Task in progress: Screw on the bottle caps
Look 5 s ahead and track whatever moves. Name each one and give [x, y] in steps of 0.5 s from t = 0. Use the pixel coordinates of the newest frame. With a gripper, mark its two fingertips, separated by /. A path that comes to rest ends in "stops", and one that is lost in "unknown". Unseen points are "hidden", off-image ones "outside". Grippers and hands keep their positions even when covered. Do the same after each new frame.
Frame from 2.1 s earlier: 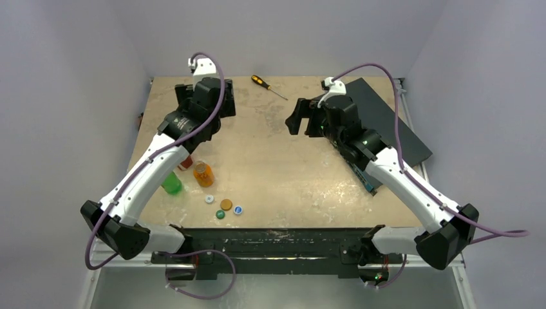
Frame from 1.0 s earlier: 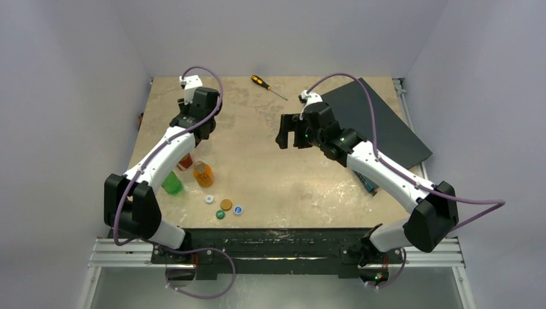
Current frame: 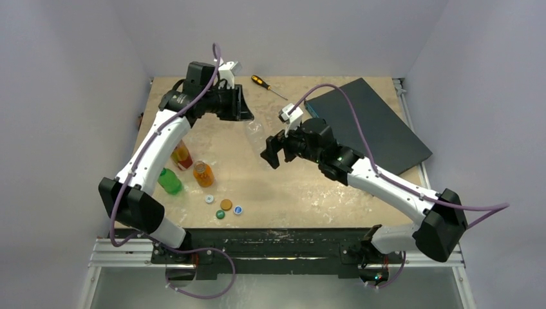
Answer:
clear plastic bottle: [255, 137] [261, 137] [260, 119] [257, 100] [254, 94] [232, 89] [218, 85] [213, 82] [217, 87] [224, 94] [254, 127]
blue and white bottle cap: [238, 210] [238, 210] [238, 210] [238, 210] [238, 210] [238, 210] hidden hidden hidden hidden [292, 137]
robot's left gripper: [247, 116]/[253, 117] [252, 116]/[257, 117] [250, 115]/[265, 115] [253, 117]/[266, 118] [253, 112]/[262, 112] [228, 104]/[241, 106] [206, 95]/[221, 97] [206, 97]/[220, 99] [206, 98]/[220, 101] [216, 106]/[230, 111] [240, 136]/[249, 145]
robot's right gripper: [262, 154]/[280, 138] [265, 167]/[280, 153] [261, 160]/[271, 153] [248, 135]/[257, 132] [245, 130]/[256, 128] [251, 149]/[271, 143] [240, 206]/[250, 197] [233, 211]/[242, 202] [235, 210]/[243, 202] [245, 200]/[250, 195] [292, 132]/[298, 132]

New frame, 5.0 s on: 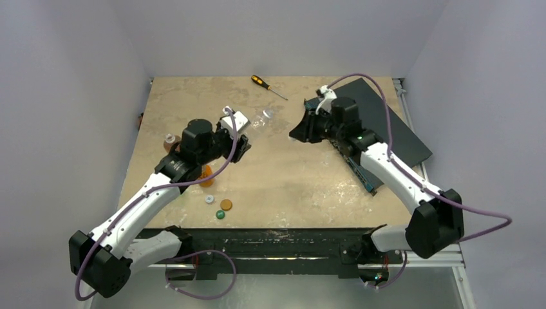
clear plastic bottle: [254, 126] [256, 143] [259, 146] [259, 148] [259, 151] [261, 149] [266, 144] [270, 141] [269, 139] [269, 137] [274, 143]
blue and white bottle cap: [293, 137] [290, 135] [284, 133] [280, 135] [279, 139] [278, 137] [279, 130] [281, 125] [277, 123] [276, 120] hidden
robot's left gripper: [240, 135]/[249, 144] [241, 146]/[249, 157] [245, 148]/[252, 160] [246, 151]/[253, 162] [248, 154]/[254, 165] [249, 153]/[256, 163] [253, 149]/[262, 158] [257, 145]/[267, 153] [258, 145]/[268, 151] [260, 142]/[271, 148] [269, 141]/[280, 148]
robot's right gripper: [291, 133]/[296, 133] [290, 131]/[292, 131] [283, 131]/[285, 131] [279, 133]/[280, 133] [279, 138]/[282, 137] [277, 134]/[281, 134] [279, 126]/[283, 128] [280, 120]/[285, 123] [276, 118]/[282, 121] [275, 115]/[283, 117] [268, 119]/[290, 122]

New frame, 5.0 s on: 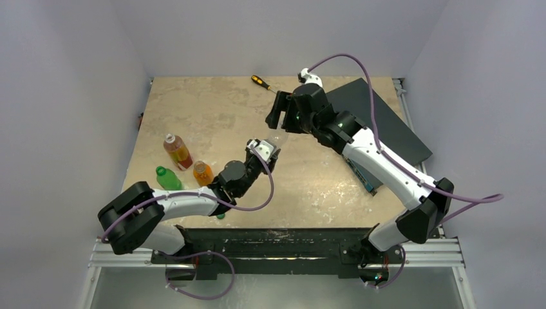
clear plastic bottle: [274, 143] [275, 146] [275, 150] [276, 154] [276, 159] [276, 161] [277, 159] [276, 146] [276, 141] [275, 145] [273, 151]
blue and white bottle cap: hidden [286, 122] [286, 124] [286, 128] [287, 132] [287, 133] [288, 131] [285, 121] hidden hidden [282, 124]
robot's left gripper: [269, 141]/[280, 148] [274, 141]/[283, 149] [274, 152]/[280, 162] [274, 161]/[278, 171] [274, 163]/[278, 173] [274, 162]/[278, 172] [272, 159]/[277, 169] [271, 148]/[280, 156] [270, 141]/[280, 148] [267, 140]/[276, 147] [269, 151]/[274, 160]
robot's right gripper: [268, 119]/[290, 122] [274, 128]/[299, 124] [292, 129]/[312, 118] [289, 139]/[298, 124] [285, 137]/[292, 127] [284, 138]/[288, 131] [285, 135]/[288, 131] [283, 123]/[289, 121] [279, 119]/[293, 120] [282, 121]/[305, 118] [289, 126]/[298, 114]

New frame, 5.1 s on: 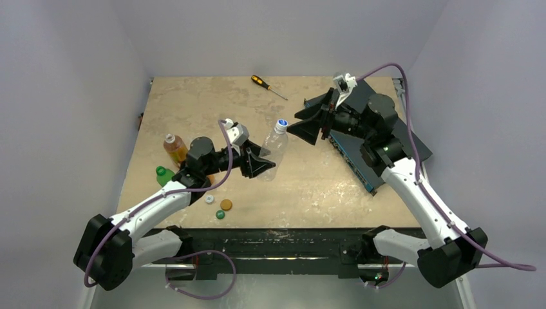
clear plastic bottle: [273, 152] [274, 155] [275, 157] [275, 157] [274, 146] [272, 133] [272, 129] [274, 138] [276, 149] stops
blue and white bottle cap: [282, 124] [282, 127] [283, 128] [283, 128] [282, 121] [281, 112] [280, 103] [283, 110] [286, 119] stops
robot's left gripper: [270, 153]/[275, 162] [272, 158]/[276, 167] [273, 158]/[276, 167] [274, 158]/[277, 167] [269, 147]/[275, 155] [265, 138]/[275, 144] [265, 129]/[275, 135] [267, 136]/[275, 144] [274, 152]/[278, 161] [274, 151]/[278, 161] [271, 147]/[276, 156]
robot's right gripper: [288, 127]/[295, 114] [283, 126]/[287, 115] [281, 128]/[284, 119] [281, 127]/[283, 122] [279, 117]/[284, 114] [278, 106]/[285, 107] [271, 111]/[295, 115] [285, 118]/[302, 110] [278, 124]/[285, 112] [278, 124]/[281, 117] [280, 117]/[285, 114]

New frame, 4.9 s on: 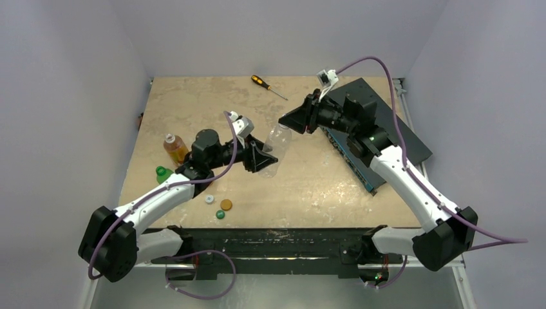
clear plastic bottle: [275, 149] [274, 132] [272, 125] [270, 123] [273, 140] [274, 144] [274, 143] [271, 133] [270, 129] [274, 138] [279, 147]
blue and white bottle cap: [283, 121] [282, 106] [282, 103] [279, 99] [281, 111] [281, 113] [279, 111] hidden [277, 102] hidden hidden
robot's left gripper: [272, 149]/[277, 157] [270, 134]/[280, 141] [269, 132]/[280, 138] [265, 131]/[273, 138] [272, 147]/[276, 155] [274, 148]/[277, 156] [273, 147]/[276, 154] [267, 137]/[276, 143] [262, 131]/[272, 136] [269, 141]/[276, 148] [279, 148]/[283, 156]
robot's right gripper: [281, 118]/[285, 115] [278, 102]/[286, 103] [269, 104]/[293, 108] [292, 109]/[308, 105] [288, 113]/[292, 105] [280, 117]/[282, 110] [277, 114]/[280, 111] [273, 104]/[280, 104] [263, 108]/[289, 108] [282, 106]/[297, 101] [268, 117]/[276, 108]

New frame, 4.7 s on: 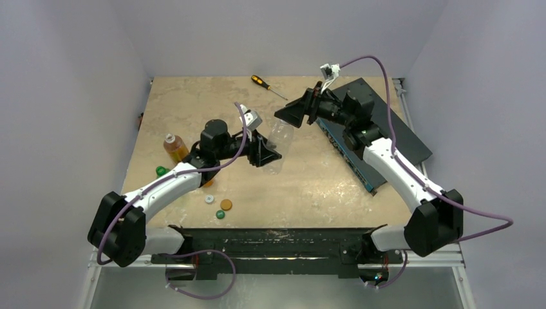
clear plastic bottle: [278, 145] [281, 148] [280, 147] [275, 143] [265, 139] [269, 145] [271, 147] [273, 148] [272, 143] [270, 135] [277, 142]
robot's left gripper: [276, 147]/[281, 155] [280, 149]/[284, 157] [279, 149]/[283, 156] [273, 146]/[277, 152] [261, 142]/[266, 147] [268, 147]/[271, 154] [273, 150]/[275, 156] [273, 150]/[275, 157] [271, 145]/[276, 151] [263, 143]/[273, 147] [268, 142]/[275, 148]
robot's right gripper: [276, 112]/[286, 105] [267, 118]/[274, 108] [268, 118]/[276, 108] [271, 120]/[280, 109] [280, 122]/[292, 110] [275, 117]/[285, 108] [270, 114]/[274, 107] [271, 115]/[273, 111] [273, 108]/[278, 107] [274, 108]/[281, 109] [287, 99]/[301, 100]

